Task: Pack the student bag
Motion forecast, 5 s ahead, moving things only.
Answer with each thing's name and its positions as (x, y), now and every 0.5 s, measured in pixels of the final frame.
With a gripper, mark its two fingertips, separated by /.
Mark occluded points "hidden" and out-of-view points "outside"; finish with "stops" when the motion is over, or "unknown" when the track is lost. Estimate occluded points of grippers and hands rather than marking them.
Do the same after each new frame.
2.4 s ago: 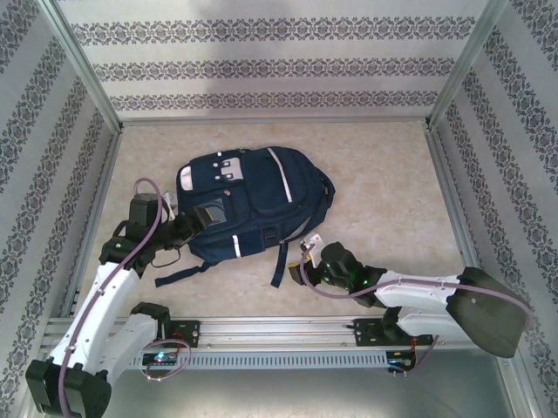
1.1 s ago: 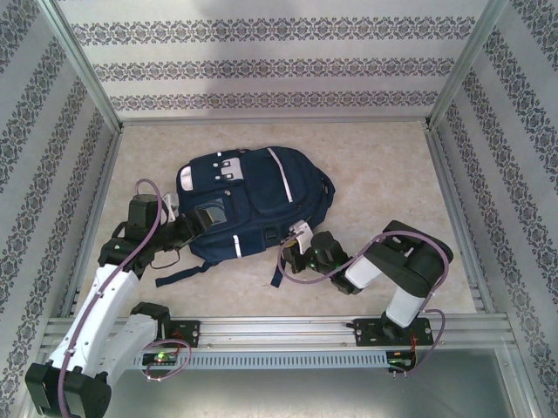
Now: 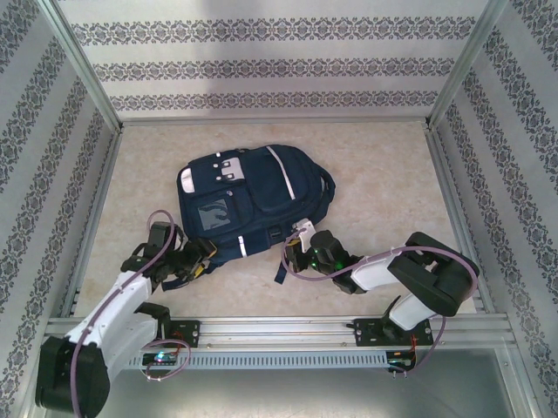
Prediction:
navy blue backpack: (253, 201) (256, 198) (259, 193) (257, 195) (254, 197) (254, 197) (253, 197) (252, 196) (257, 192) (262, 189) (263, 188)
robot's left gripper: (204, 264)/(214, 251) (197, 246)/(202, 240) (187, 233)/(198, 223) (201, 254)/(215, 238) (214, 251)/(224, 238) (216, 246)/(224, 236) (218, 233)/(220, 231) (212, 230)/(212, 229) (207, 217)/(220, 205) (207, 235)/(220, 221) (225, 238)/(235, 226)
robot's right gripper: (286, 246)/(286, 246) (289, 244)/(290, 243) (301, 244)/(302, 244) (280, 258)/(281, 258) (271, 261)/(272, 261) (268, 261)/(269, 261) (274, 263)/(275, 263) (293, 254)/(293, 253) (277, 262)/(278, 261) (253, 260)/(254, 259) (251, 260)/(252, 260)

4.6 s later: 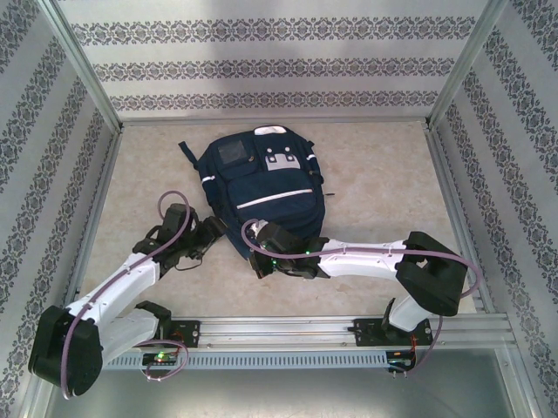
robot's left gripper: (211, 242)/(224, 228) (227, 237)/(236, 226) (234, 235)/(237, 233) (235, 234)/(235, 233) (234, 233)/(234, 233) (216, 225)/(227, 215) (211, 248)/(223, 234) (221, 242)/(226, 236) (222, 238)/(222, 238) (219, 236)/(219, 236) (206, 228)/(213, 222)
robot's right gripper: (252, 259)/(253, 259) (250, 261)/(251, 260) (250, 261)/(251, 261) (253, 261)/(254, 260) (273, 261)/(274, 260) (263, 257)/(264, 257) (237, 256)/(238, 256) (236, 257)/(237, 257) (242, 258)/(243, 257) (266, 254)/(267, 254) (269, 254)/(270, 254)

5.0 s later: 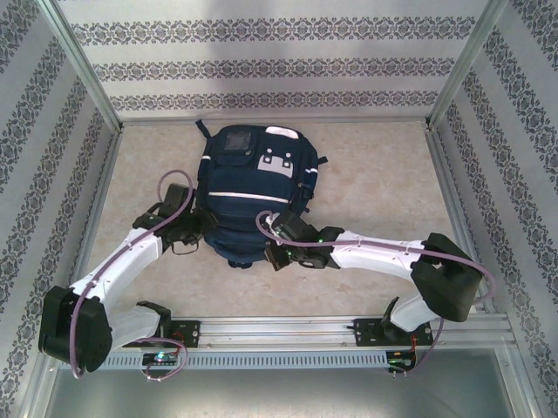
navy blue backpack: (255, 189) (253, 189) (252, 189) (251, 188) (251, 189) (250, 189) (250, 189) (254, 189) (262, 195) (272, 203) (278, 207)
robot's left gripper: (207, 228)/(213, 223) (197, 235)/(209, 219) (213, 244)/(223, 231) (216, 237)/(216, 236) (214, 235)/(214, 234) (212, 234)/(213, 234) (212, 235)/(213, 235) (218, 237)/(218, 236) (262, 250)/(263, 250) (260, 262)/(289, 256) (210, 190)/(244, 198)
robot's right gripper: (270, 254)/(271, 253) (235, 257)/(236, 256) (230, 256)/(231, 256) (244, 258)/(245, 257) (273, 247)/(274, 247) (291, 236)/(292, 236) (292, 234)/(297, 233) (311, 217)/(328, 215) (335, 216)/(351, 217) (333, 213)/(363, 216) (333, 204)/(364, 198)

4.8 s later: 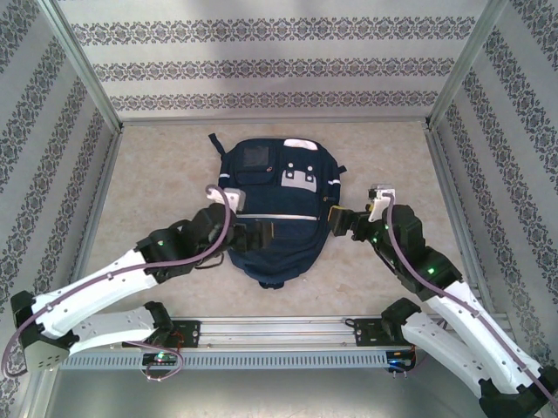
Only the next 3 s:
robot's left gripper: (236, 221)/(268, 226) (159, 204)/(190, 200) (157, 205)/(186, 201) (166, 198)/(195, 198) stops
robot's right gripper: (334, 208)/(365, 207) (353, 205)/(386, 203) (375, 202)/(405, 207) (360, 183)/(389, 183) stops

